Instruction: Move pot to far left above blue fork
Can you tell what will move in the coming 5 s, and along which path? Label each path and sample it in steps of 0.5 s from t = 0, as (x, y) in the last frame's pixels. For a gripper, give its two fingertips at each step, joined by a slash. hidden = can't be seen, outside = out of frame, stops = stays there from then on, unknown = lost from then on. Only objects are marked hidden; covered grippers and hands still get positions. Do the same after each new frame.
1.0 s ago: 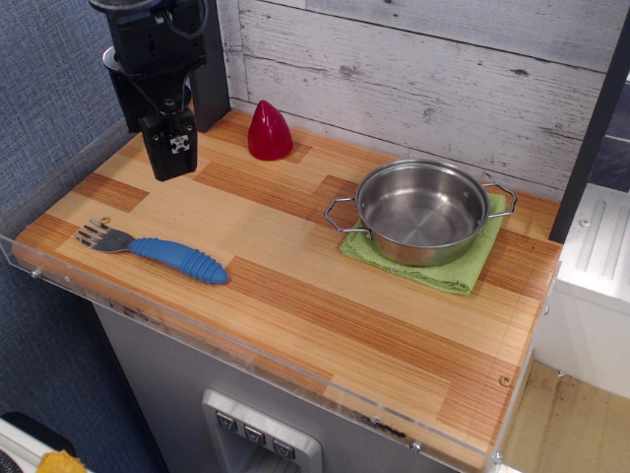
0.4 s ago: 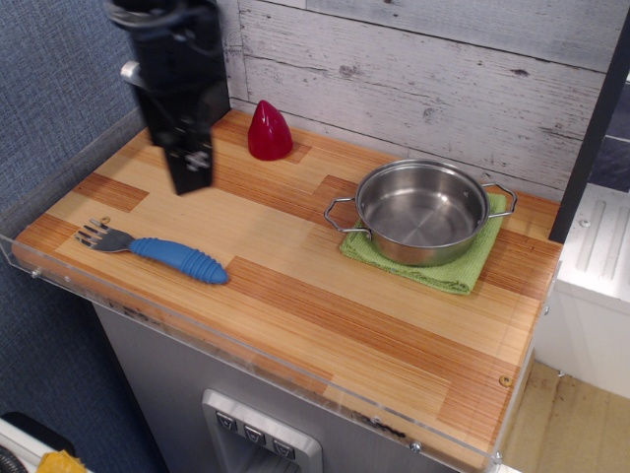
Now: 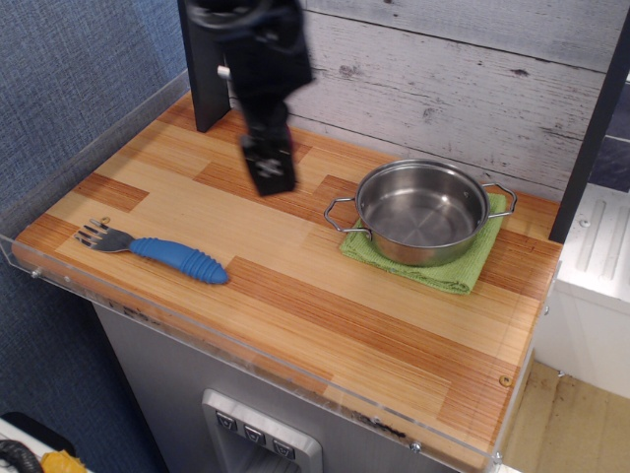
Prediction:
small steel pot with two handles: (421, 212) (421, 212) (421, 212) (421, 212) (421, 212) (420, 205) (411, 199) (387, 181) (362, 164) (283, 169) (239, 178)
folded green cloth: (424, 234) (424, 234) (424, 234) (424, 234) (424, 234) (423, 225) (415, 218) stops
black robot gripper: (277, 192)/(262, 144) (349, 234)/(347, 182) (408, 262)/(416, 210) (413, 265)/(421, 215) (411, 272)/(418, 224) (415, 261)/(420, 236) (409, 253)/(411, 243) (384, 235)/(386, 225) (359, 217)/(361, 207) (289, 215)/(289, 205) (248, 219)/(248, 209)

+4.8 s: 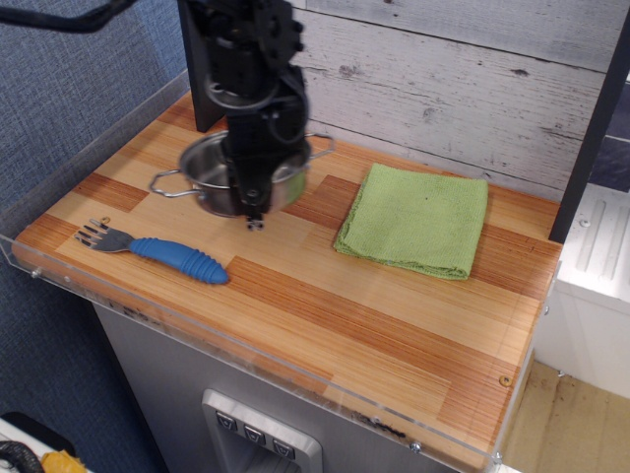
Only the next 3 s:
small steel pot with two handles: (244, 173) (231, 184) (218, 188) (214, 192) stops
black robot gripper: (253, 216)/(253, 206) (241, 224)/(241, 214) (231, 228)/(231, 218) (229, 233)/(229, 221) (226, 244)/(224, 210) (238, 237)/(228, 191) (285, 239)/(254, 185)

